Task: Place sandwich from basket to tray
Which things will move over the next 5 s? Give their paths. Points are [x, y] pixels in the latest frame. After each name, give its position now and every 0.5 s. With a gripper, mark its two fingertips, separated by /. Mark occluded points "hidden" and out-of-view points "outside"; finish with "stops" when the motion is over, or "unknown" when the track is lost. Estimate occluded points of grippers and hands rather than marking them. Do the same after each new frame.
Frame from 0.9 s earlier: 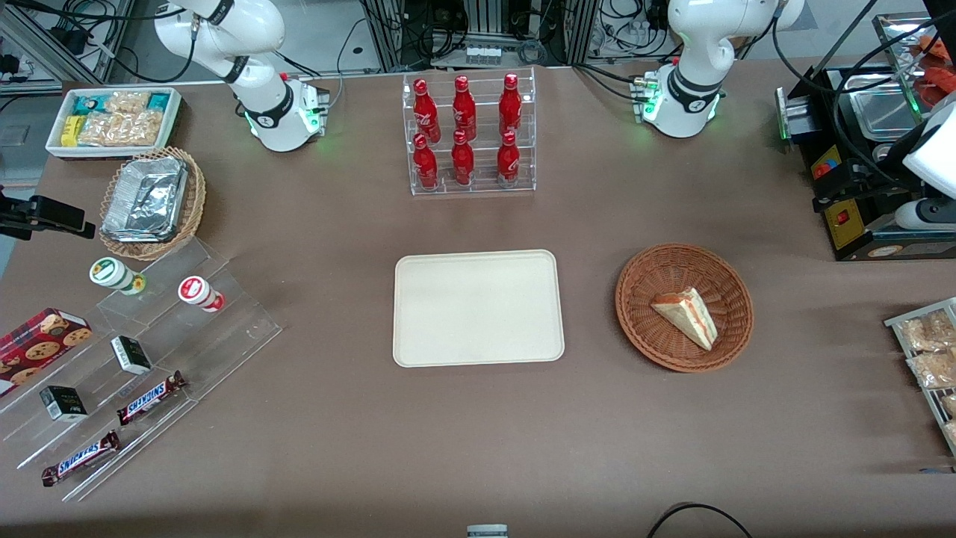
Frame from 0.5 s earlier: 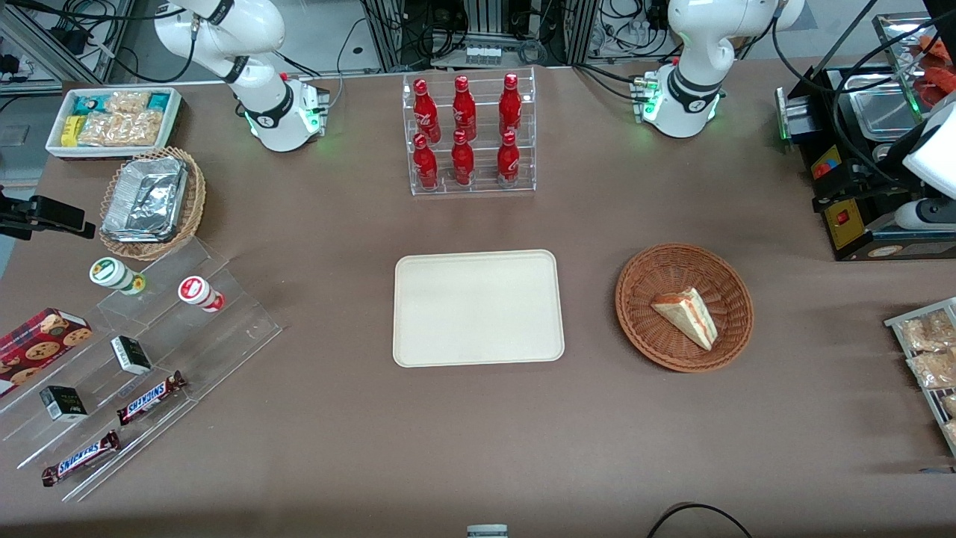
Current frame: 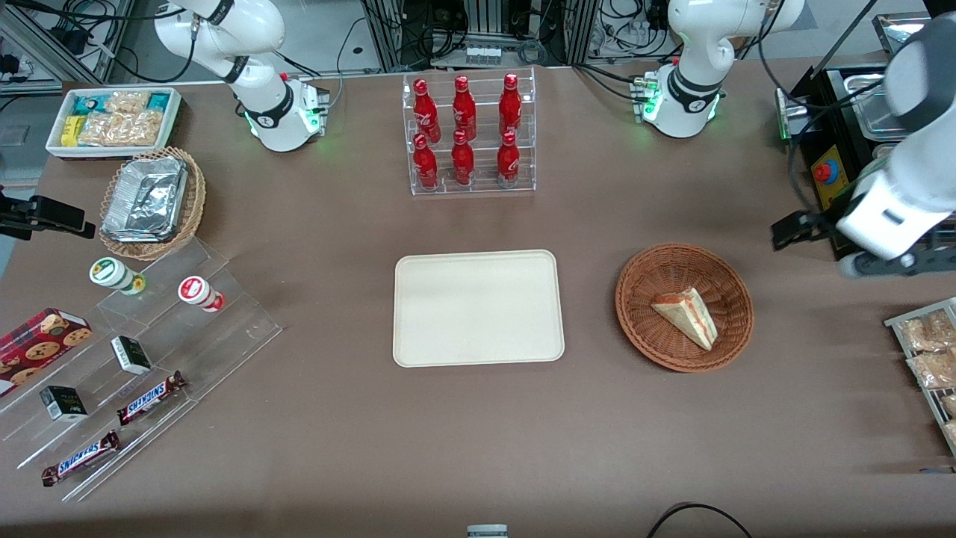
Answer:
triangular sandwich: [687, 317] [687, 317] [687, 317] [687, 317] [688, 317] [691, 319] [695, 320] [679, 317] [622, 310] [543, 308] [500, 311]
gripper: [776, 245]/[833, 241] [742, 286]/[788, 272] [700, 304]/[736, 284] [686, 314]/[719, 293] [678, 316]/[710, 295] [672, 317]/[701, 297] [679, 318]/[691, 310] [689, 307]/[697, 302] [613, 288]/[622, 285] [531, 284]/[540, 283] [495, 291]/[503, 291]

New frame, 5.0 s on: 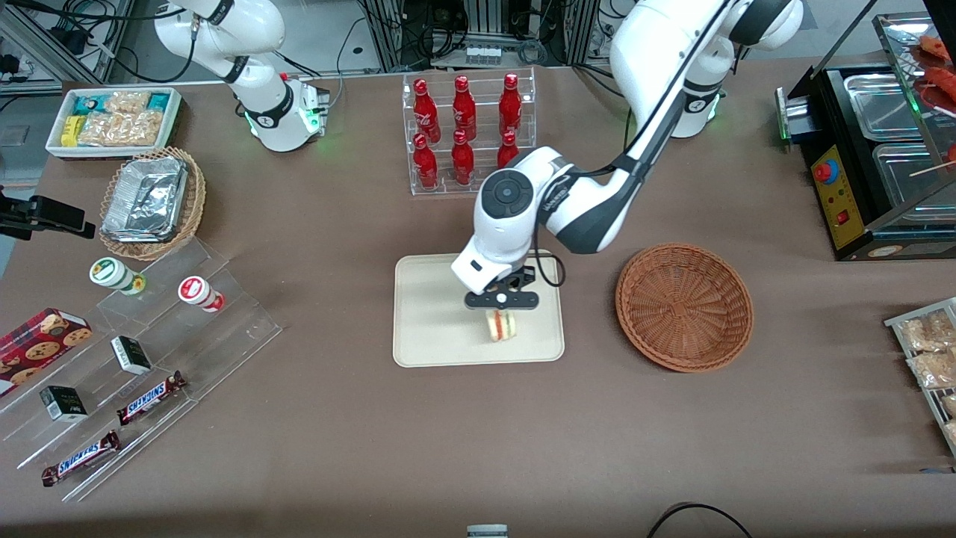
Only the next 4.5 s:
triangular sandwich: [500, 311] [480, 309] [476, 306] stops
gripper: [495, 291]/[503, 291] [477, 290]/[486, 291] [474, 291]/[482, 292] [472, 291]/[486, 292] [452, 290]/[492, 295] [482, 292]/[530, 288] [583, 290]/[634, 274] [673, 265]/[730, 252] [746, 240]/[806, 232] [777, 212]/[840, 209]

